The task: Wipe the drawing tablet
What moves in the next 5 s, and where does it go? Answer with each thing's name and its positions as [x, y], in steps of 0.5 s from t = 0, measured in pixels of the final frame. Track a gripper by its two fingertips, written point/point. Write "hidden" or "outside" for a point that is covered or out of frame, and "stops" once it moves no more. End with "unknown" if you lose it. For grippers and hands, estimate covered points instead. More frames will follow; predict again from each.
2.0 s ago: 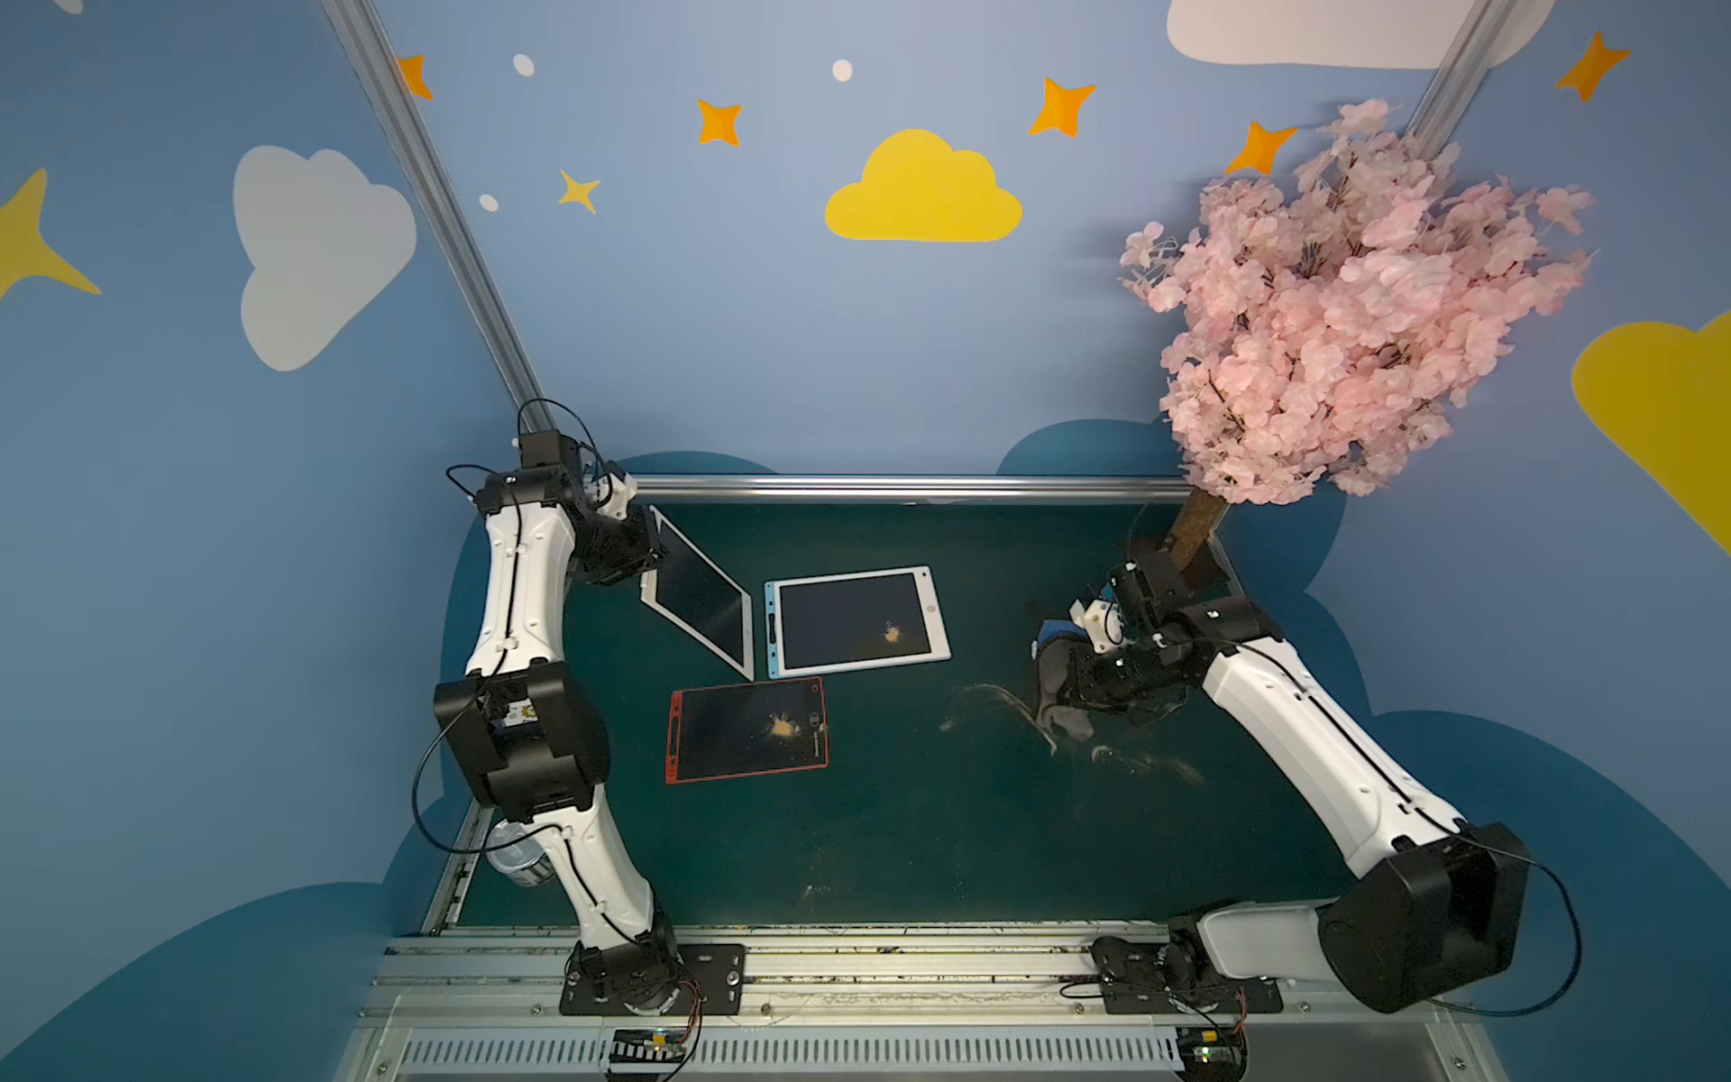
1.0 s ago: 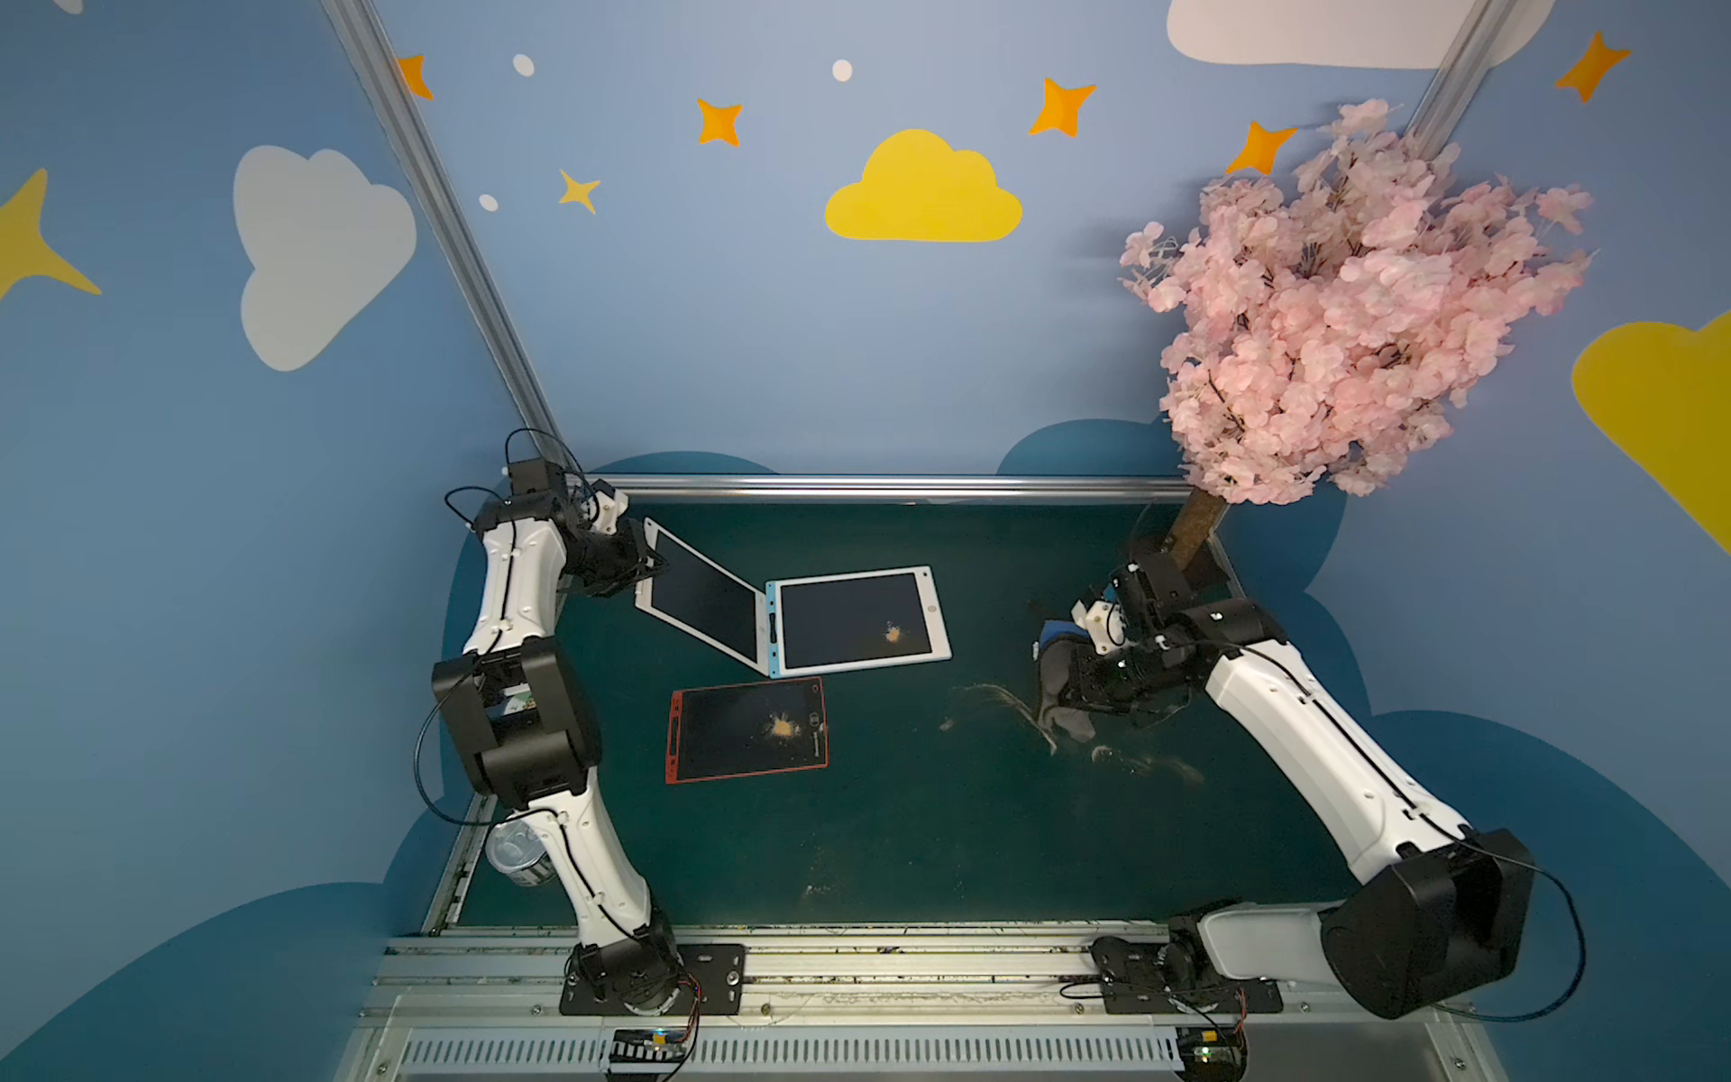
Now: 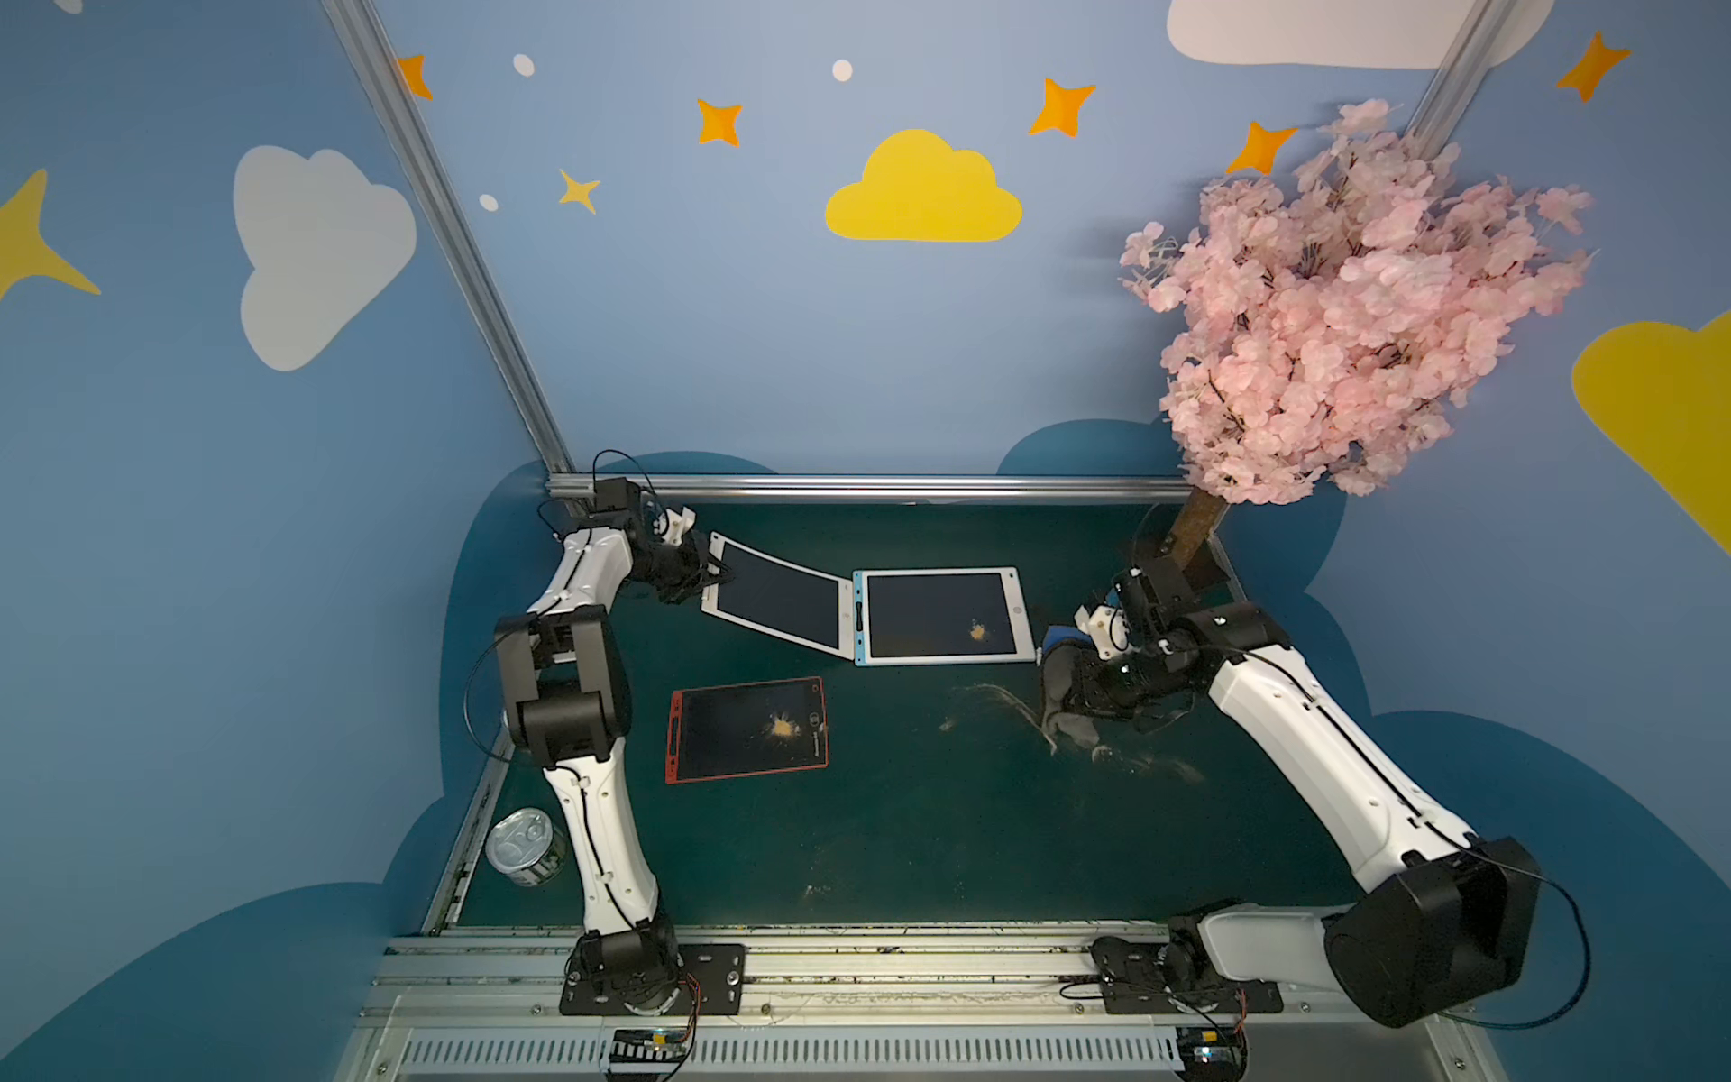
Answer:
grey and blue cloth: [1071, 687] [1073, 689] [1074, 691] [1074, 692] [1074, 690] [1060, 684] [957, 678] [895, 695] [881, 718] [879, 735] [902, 738]
left gripper: [725, 568]/[717, 582] [729, 578]/[719, 589] [730, 582]/[719, 594] [734, 569]/[727, 585] [741, 547]/[739, 567] [722, 565]/[719, 592] [730, 638]/[725, 665] [729, 677]/[721, 704] [699, 703]/[687, 733] [690, 702]/[662, 745] [709, 690]/[681, 732]
right gripper: [1074, 695]/[1079, 706] [1076, 697]/[1081, 708] [1077, 700]/[1082, 710] [1077, 700]/[1082, 711] [1077, 698]/[1082, 709] [1057, 690]/[1063, 701] [956, 682]/[964, 690] [895, 700]/[903, 708] [881, 725]/[889, 734] [883, 743]/[891, 749] [908, 747]/[916, 752]

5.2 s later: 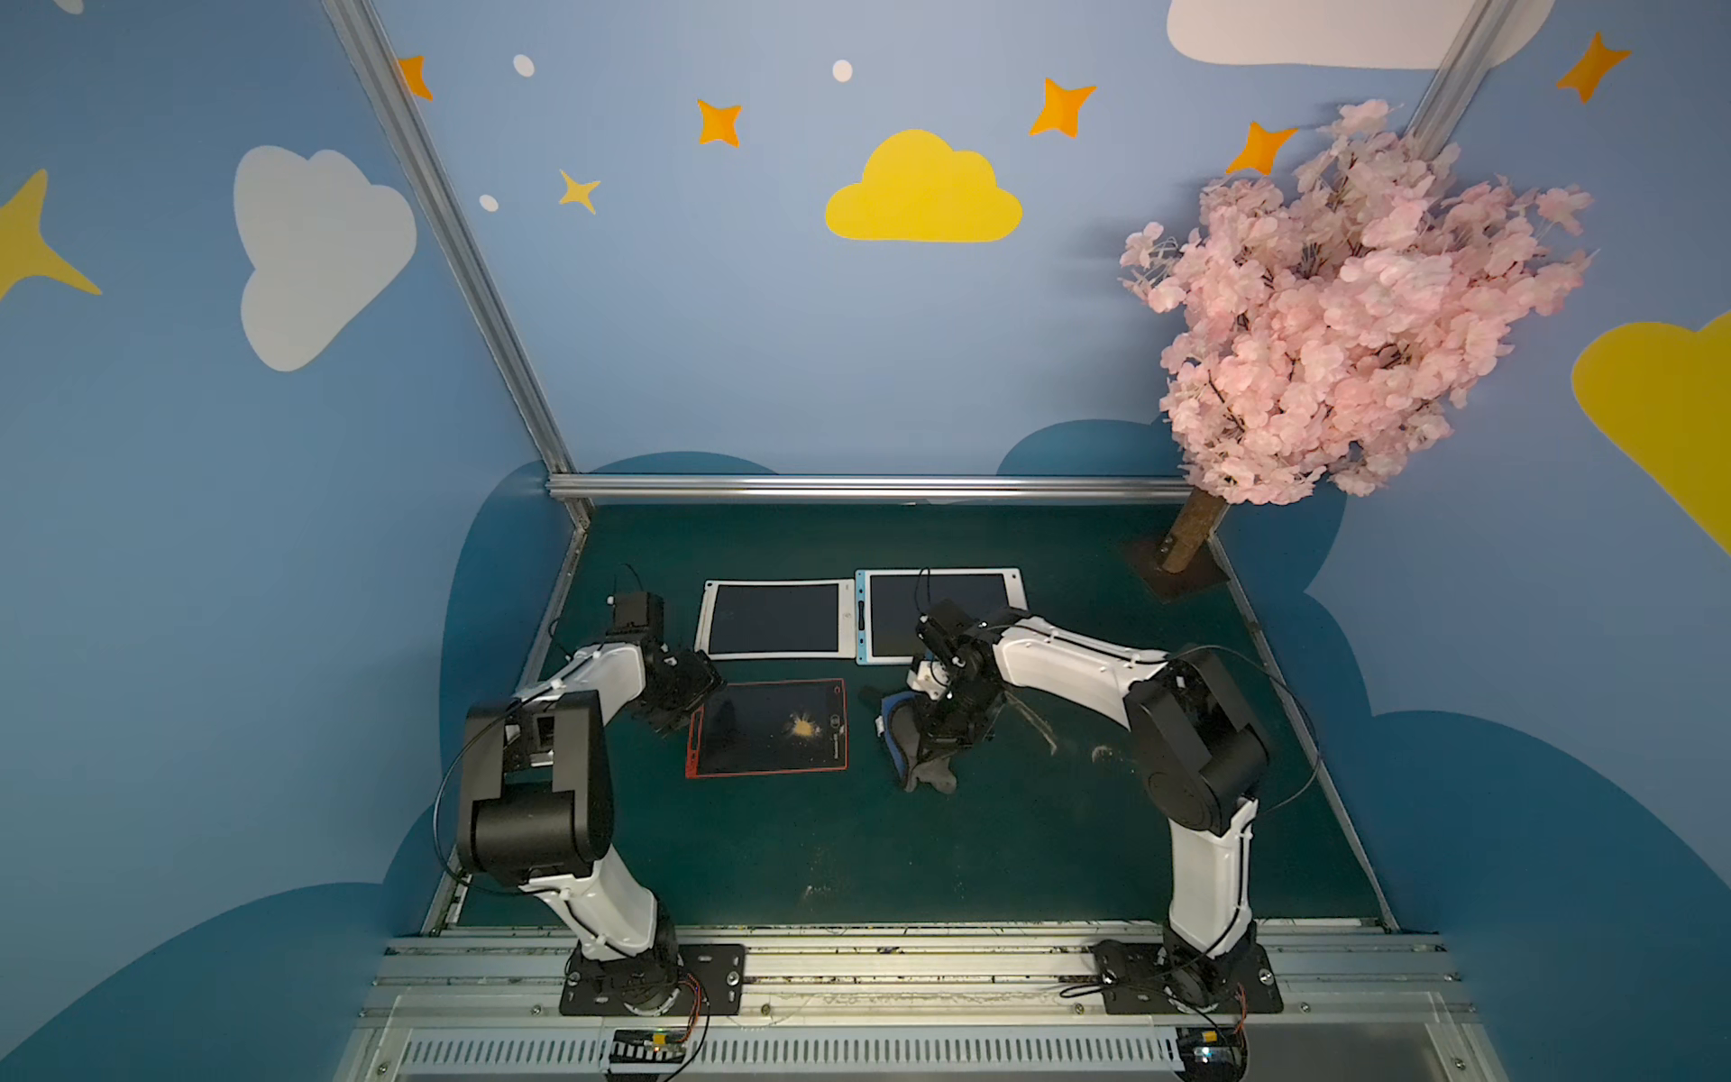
red drawing tablet: [768, 728] [803, 730] [803, 730] [803, 730] [803, 730] [804, 731] [820, 735] [871, 744] [895, 747] stops
grey and blue cloth: [914, 738] [1025, 687] [1076, 675] [1073, 682] [1072, 685] [1074, 688] [1074, 690] [1073, 690] [1052, 692] [960, 730] [894, 849]
left gripper: [719, 684]/[692, 725] [773, 691]/[741, 727] [814, 694]/[781, 728] [764, 680]/[729, 711] [743, 699]/[705, 720] [744, 712]/[701, 725] [768, 716]/[724, 726] [815, 722]/[769, 730] [838, 721]/[793, 726] [823, 700]/[790, 708] [776, 643]/[771, 662]
right gripper: [920, 747]/[928, 752] [1025, 693]/[1032, 702] [1076, 685]/[1081, 696] [1073, 690]/[1078, 701] [1072, 693]/[1077, 704] [1074, 696]/[1079, 707] [1074, 698]/[1079, 709] [1073, 698]/[1079, 709] [1052, 701]/[1058, 711] [961, 736]/[970, 746] [899, 849]/[910, 854]

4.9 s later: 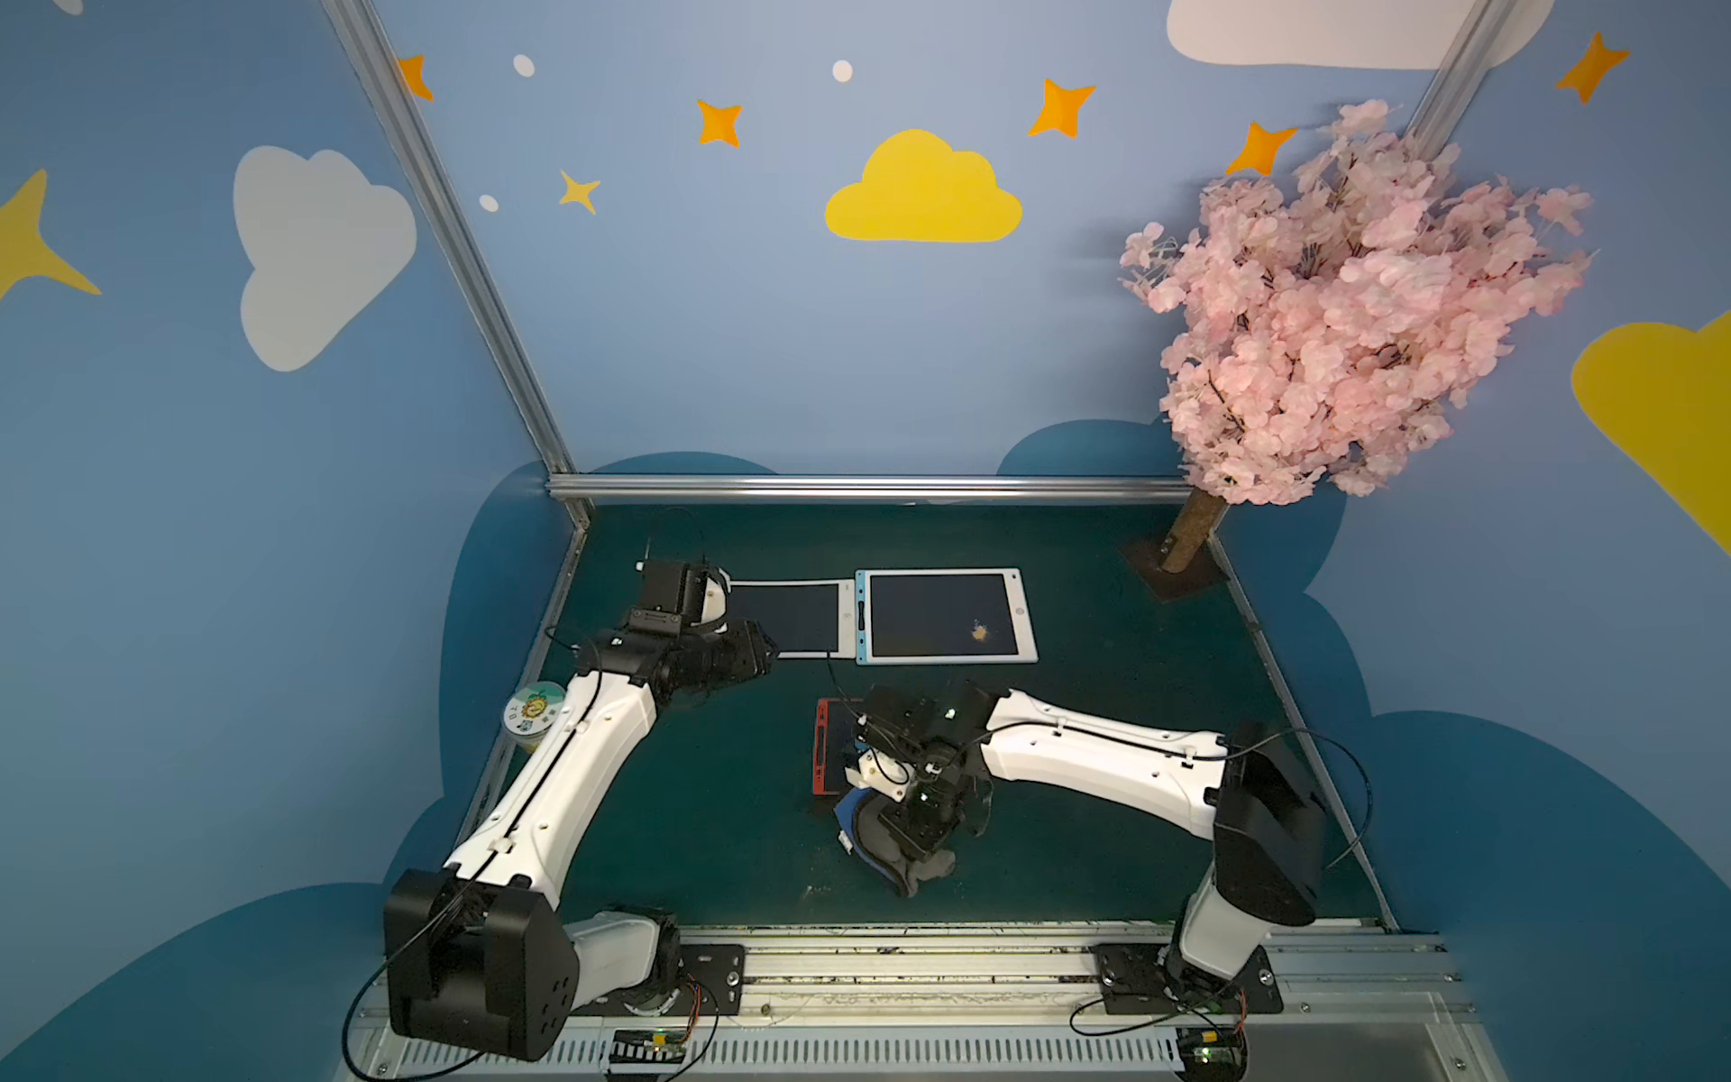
grey and blue cloth: [893, 836] [901, 901] [891, 880] [886, 865] [909, 853] [925, 845] [931, 866] [944, 868] stops
left gripper: [774, 644]/[768, 663] [787, 638]/[782, 657] [779, 631]/[776, 652] [776, 627]/[773, 649] [772, 626]/[769, 648] [771, 627]/[768, 649] [810, 664]/[804, 688] [867, 795]/[853, 817] [897, 838]/[876, 861] [910, 855]/[886, 879] [909, 857]/[885, 880]
right gripper: [901, 836]/[912, 841] [893, 903]/[903, 906] [889, 884]/[900, 891] [889, 867]/[900, 878] [924, 853]/[935, 864] [952, 842]/[963, 852] [957, 848]/[968, 859] [955, 868]/[969, 887] [963, 860]/[980, 885] [979, 856]/[999, 883] [975, 856]/[995, 882]

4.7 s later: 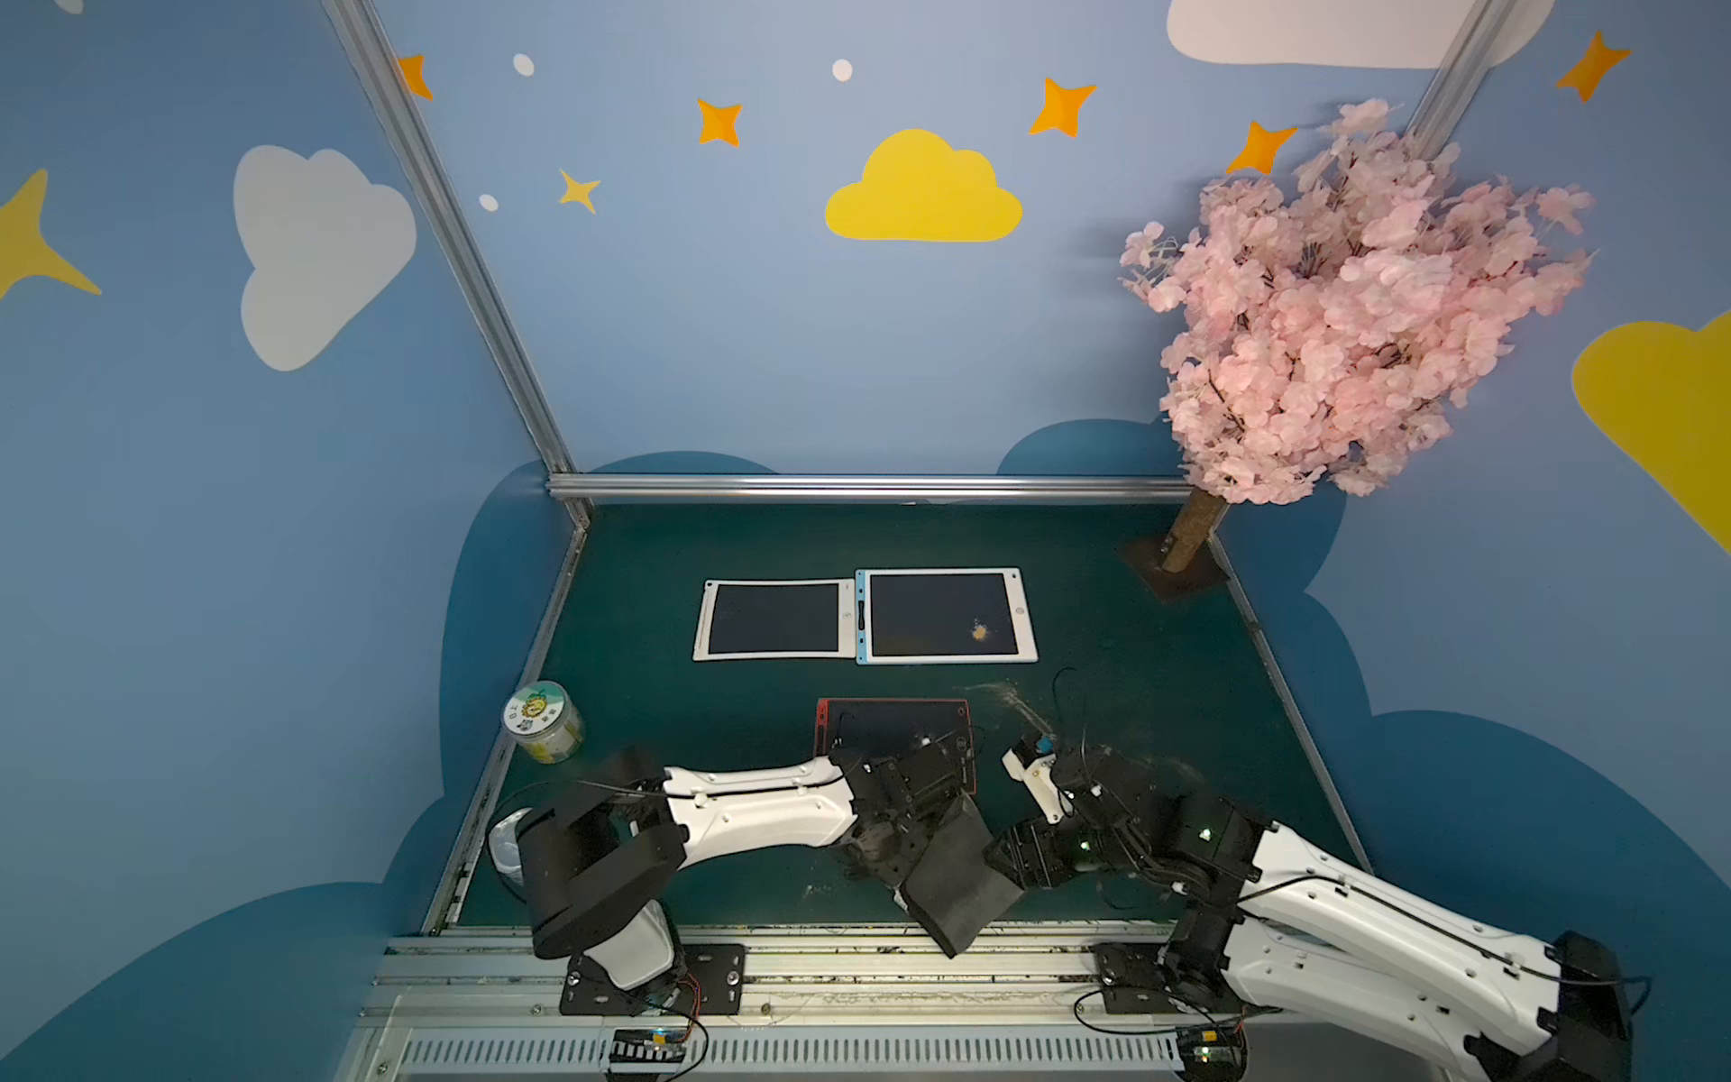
grey and blue cloth: [949, 871] [952, 873] [952, 875] [939, 882] [927, 884] [966, 757] [944, 701] [917, 714] [907, 725] [912, 720] [895, 732]
left gripper: [912, 855]/[887, 879] [907, 858]/[884, 881] [902, 860]/[880, 882] [895, 860]/[874, 882] [879, 843]/[858, 867] [840, 754]/[807, 766] [822, 718]/[780, 717] [819, 722]/[776, 718] [817, 735]/[773, 731] [815, 749]/[769, 746] [817, 752]/[771, 751]
right gripper: [987, 855]/[1009, 882] [966, 856]/[986, 882] [945, 859]/[964, 882] [922, 868]/[941, 885] [933, 873]/[945, 882] [968, 761]/[979, 767] [940, 696]/[950, 695] [909, 703]/[920, 700] [899, 712]/[910, 709] [909, 708]/[920, 705] [890, 722]/[901, 720]

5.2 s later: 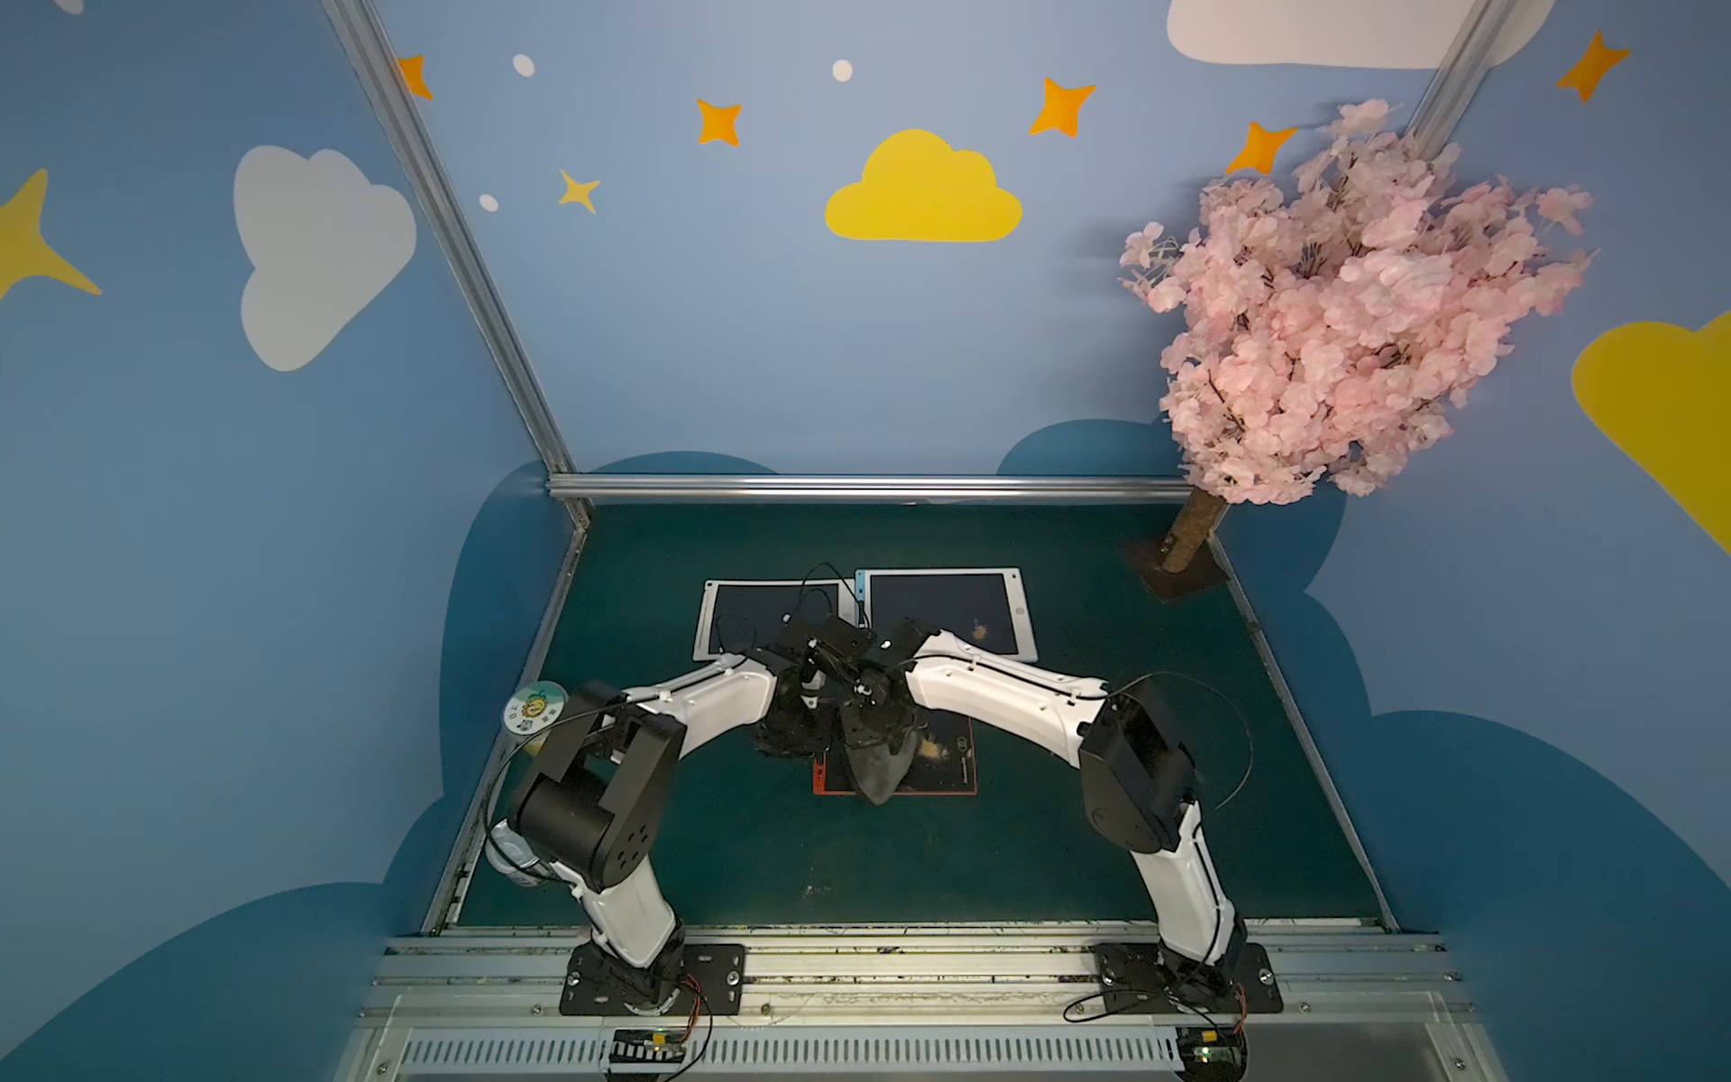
grey and blue cloth: [879, 747] [909, 754] [950, 758] [1025, 752] [1058, 721] [1092, 709] [1122, 712] [1141, 715] [1128, 703] [1101, 701] [1105, 694]
left gripper: [817, 752]/[771, 752] [817, 752]/[771, 752] [817, 752]/[771, 752] [817, 752]/[771, 752] [821, 742]/[775, 742] [929, 690]/[900, 703] [1051, 655]/[1034, 677] [1116, 654]/[1102, 676] [1109, 665]/[1095, 687] [1106, 655]/[1095, 682] [1106, 652]/[1095, 673]
right gripper: [871, 738]/[882, 736] [907, 748]/[918, 745] [951, 752]/[962, 750] [1020, 744]/[1030, 741] [1047, 713]/[1058, 710] [1087, 704]/[1096, 708] [1124, 709]/[1131, 719] [1143, 711]/[1149, 722] [1125, 695]/[1131, 706] [1101, 684]/[1106, 698] [1105, 682]/[1108, 696]

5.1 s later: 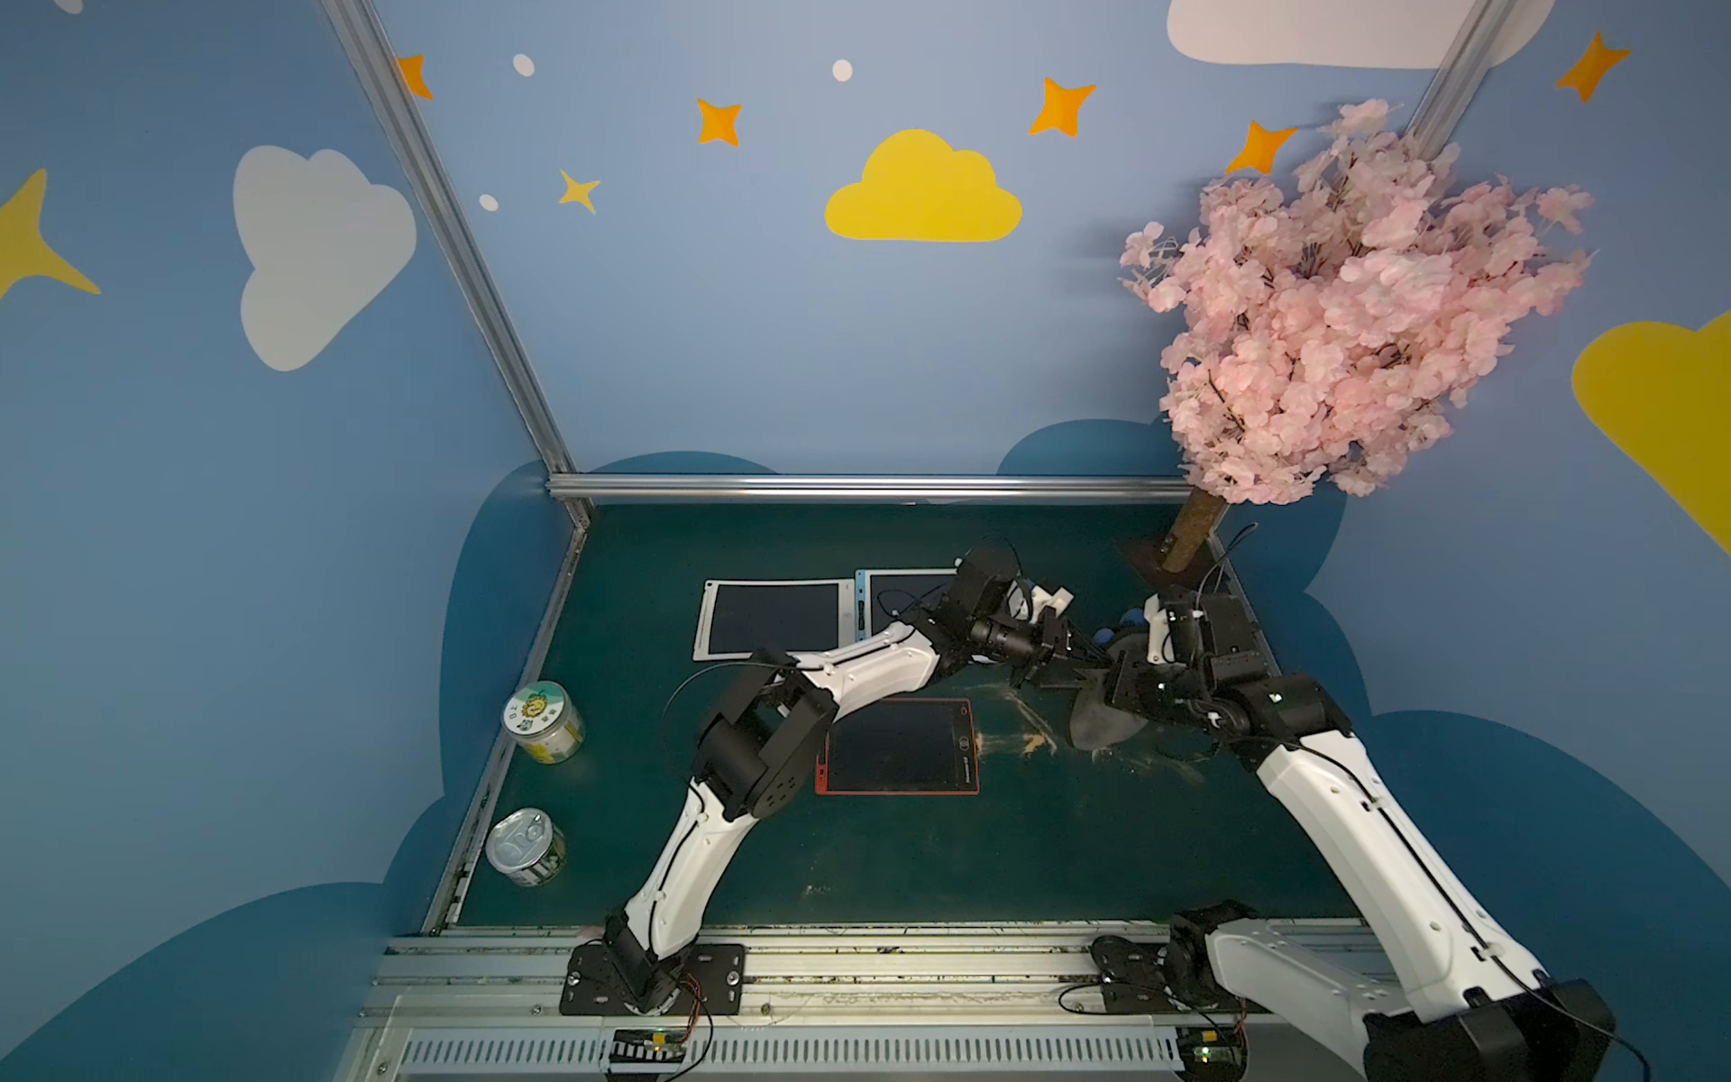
grey and blue cloth: [1106, 692] [1091, 684] [1082, 674] [1082, 660] [1068, 653] [1055, 646] [1051, 652] [1035, 671] [997, 708] [1002, 734] [1063, 725]
left gripper: [1106, 652]/[1095, 671] [1089, 650]/[1080, 666] [1078, 645]/[1070, 659] [1074, 636]/[1068, 649] [1064, 633]/[1058, 648] [1052, 629]/[1044, 645] [1048, 631]/[1040, 645] [1044, 630]/[1035, 648] [1040, 635]/[1029, 657] [1036, 623]/[1021, 649] [1022, 584]/[1003, 614]
right gripper: [1106, 682]/[1109, 695] [1098, 675]/[1097, 687] [1092, 665]/[1088, 675] [1090, 649]/[1085, 660] [1076, 643]/[1072, 654] [1063, 638]/[1060, 649] [1056, 642]/[1053, 653] [1033, 656]/[1031, 667] [988, 684]/[989, 696] [996, 709]/[998, 722] [1055, 706]/[1057, 717]

